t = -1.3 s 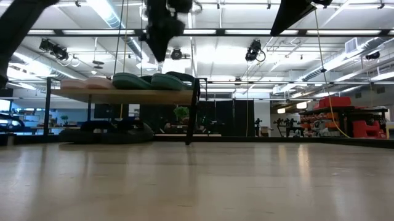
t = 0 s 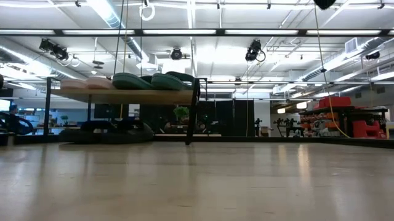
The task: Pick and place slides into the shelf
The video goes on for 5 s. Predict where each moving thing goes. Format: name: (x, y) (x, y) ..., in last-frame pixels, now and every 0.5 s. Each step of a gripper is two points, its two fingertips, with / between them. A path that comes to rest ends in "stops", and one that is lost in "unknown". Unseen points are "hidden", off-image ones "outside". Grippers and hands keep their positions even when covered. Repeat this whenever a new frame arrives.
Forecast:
robot's left gripper: outside (99, 22)/(99, 20) (98, 32)/(96, 29) (98, 40)/(97, 38) (101, 44)/(100, 42) (101, 49)/(100, 47) (101, 55)/(99, 52) stops
robot's right gripper: outside (309, 9)/(308, 10) (314, 31)/(314, 32) (315, 31)/(315, 32) (315, 33)/(315, 33) (316, 44)/(316, 45) (316, 45)/(316, 46) (314, 10)/(313, 10) (317, 12)/(317, 12) (321, 34)/(321, 34) (322, 31)/(321, 32)

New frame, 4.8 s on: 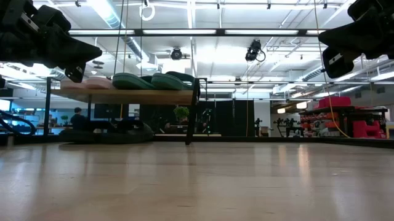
robot's right gripper: (321, 35)/(321, 35) (326, 10)/(326, 11) (329, 29)/(329, 30) (329, 38)/(329, 38) stops

